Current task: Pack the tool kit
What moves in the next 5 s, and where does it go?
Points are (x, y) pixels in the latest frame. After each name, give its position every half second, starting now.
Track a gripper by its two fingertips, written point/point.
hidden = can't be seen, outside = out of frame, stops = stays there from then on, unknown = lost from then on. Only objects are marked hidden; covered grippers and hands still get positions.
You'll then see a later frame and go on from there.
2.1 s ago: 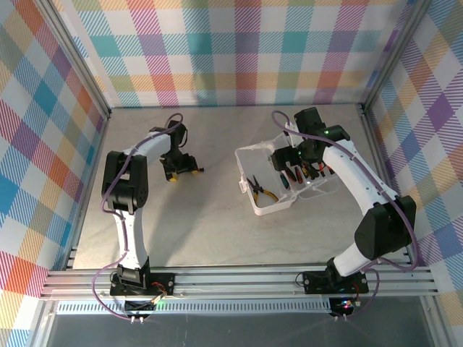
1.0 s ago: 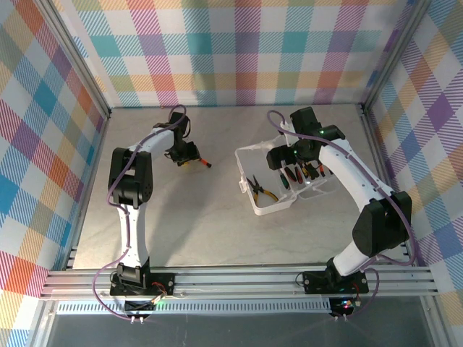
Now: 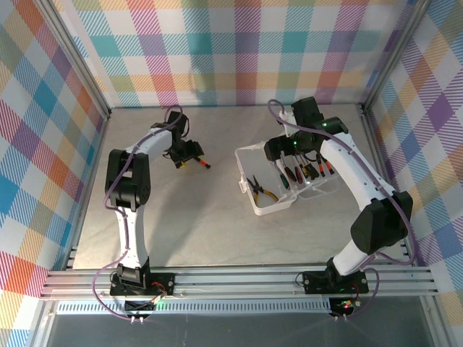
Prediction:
small orange and black screwdriver: (198, 158) (194, 161) (191, 163) (187, 166) (215, 148) (236, 140) (240, 140) (251, 142) (300, 153) (320, 158) (323, 159)
robot's left gripper: (186, 164)/(199, 157) (186, 161)/(198, 155) (187, 162)/(191, 160) (187, 165)/(189, 165) (219, 137)/(220, 137) (236, 137)/(237, 137) (242, 138)/(242, 138) (233, 147)/(242, 140) (170, 157)/(194, 151) (161, 170)/(185, 165) (162, 171)/(186, 167)
robot's right gripper: (269, 153)/(293, 146) (270, 152)/(292, 145) (271, 153)/(292, 146) (270, 158)/(291, 153) (247, 164)/(265, 158) (239, 159)/(252, 155) (236, 155)/(243, 153) (247, 157)/(248, 157) (311, 160)/(312, 160) (320, 167)/(321, 166) (318, 167)/(325, 166)

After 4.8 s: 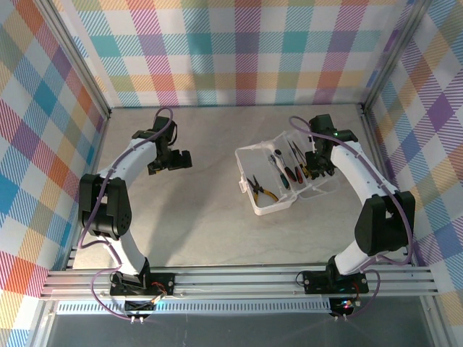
small orange and black screwdriver: (322, 159) (324, 159) (325, 160) (325, 160) (325, 160) (325, 160) (322, 158) (306, 155) (292, 155) hidden hidden
clear plastic toolbox with hinged lid: (285, 171) (285, 171) (285, 171) (285, 171) (285, 171) (285, 171) (285, 170) (282, 165) (272, 162) (262, 167) (263, 168)
robot's left gripper: (161, 171)/(186, 166) (162, 172)/(187, 167) (171, 171)/(195, 167) (195, 168)/(218, 166) (202, 167)/(224, 166) (205, 169)/(228, 167) (209, 168)/(232, 167) (209, 169)/(232, 167) (210, 169)/(232, 167) (210, 169)/(232, 168) (203, 179)/(225, 179)
robot's right gripper: (319, 167)/(322, 166) (316, 167)/(327, 165) (338, 159)/(363, 173) (333, 190)/(343, 201) (334, 190)/(340, 197) (334, 189)/(336, 192) (335, 187)/(336, 188) (332, 172)/(333, 172) (304, 172)/(305, 172) (253, 190)/(268, 188) (272, 159)/(299, 159)

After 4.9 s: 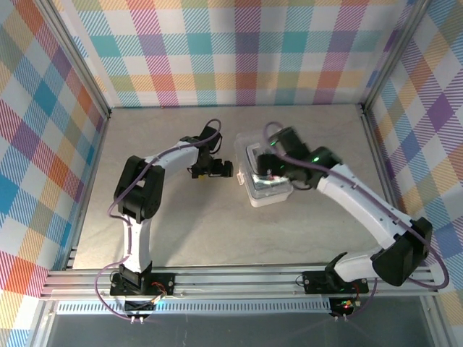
robot's left gripper: (206, 176)/(228, 176) (201, 177)/(222, 184) (213, 178)/(232, 190) (215, 181)/(234, 193) (218, 177)/(237, 189) (216, 177)/(236, 188) (211, 178)/(231, 189) (208, 177)/(228, 189) (210, 161)/(231, 172) (211, 177)/(230, 191) (219, 174)/(238, 188)
robot's right gripper: (263, 166)/(291, 165) (260, 157)/(280, 154) (254, 158)/(273, 151) (250, 158)/(269, 150) stops

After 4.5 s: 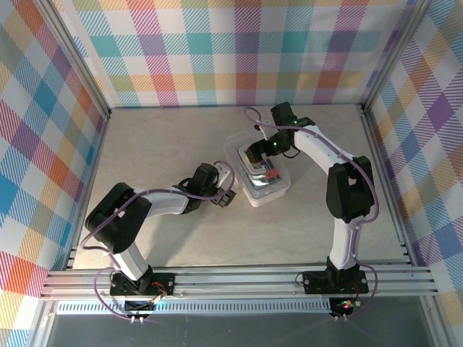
robot's left gripper: (211, 177)/(230, 191) (219, 174)/(237, 188) (216, 174)/(236, 186) (209, 170)/(230, 183) (207, 163)/(228, 175) (203, 162)/(223, 169) (216, 169)/(227, 166) (225, 174)/(234, 170) (228, 170)/(236, 165) (227, 172)/(236, 168) (226, 173)/(236, 169)

